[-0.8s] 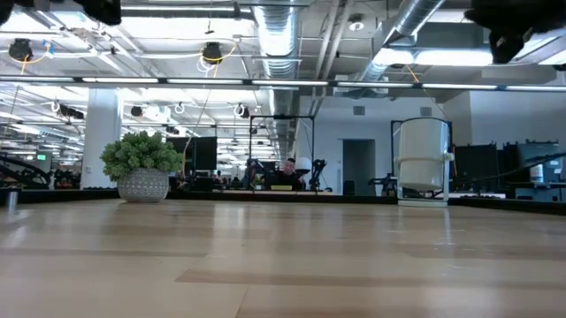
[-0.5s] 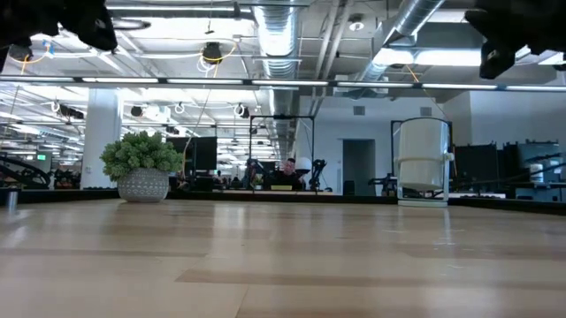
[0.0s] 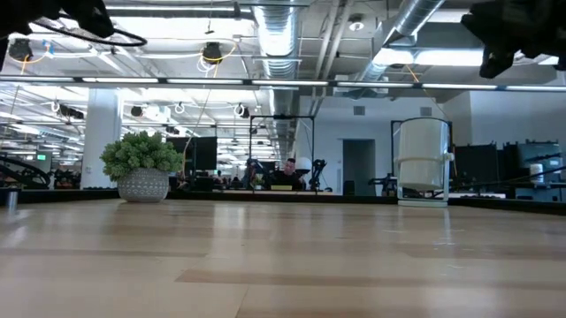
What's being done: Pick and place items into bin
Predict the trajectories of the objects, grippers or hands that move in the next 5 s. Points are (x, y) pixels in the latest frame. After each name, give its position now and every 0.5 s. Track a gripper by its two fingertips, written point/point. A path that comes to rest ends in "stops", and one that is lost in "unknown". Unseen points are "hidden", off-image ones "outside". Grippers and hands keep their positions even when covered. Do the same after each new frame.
robot's left gripper: outside outside (98, 8)/outside (122, 44)/(111, 41) (128, 57)/(119, 54) stops
robot's right gripper: (470, 11)/(462, 19) (476, 22)/(467, 30) (475, 61)/(467, 68) (476, 72)/(467, 78) stops

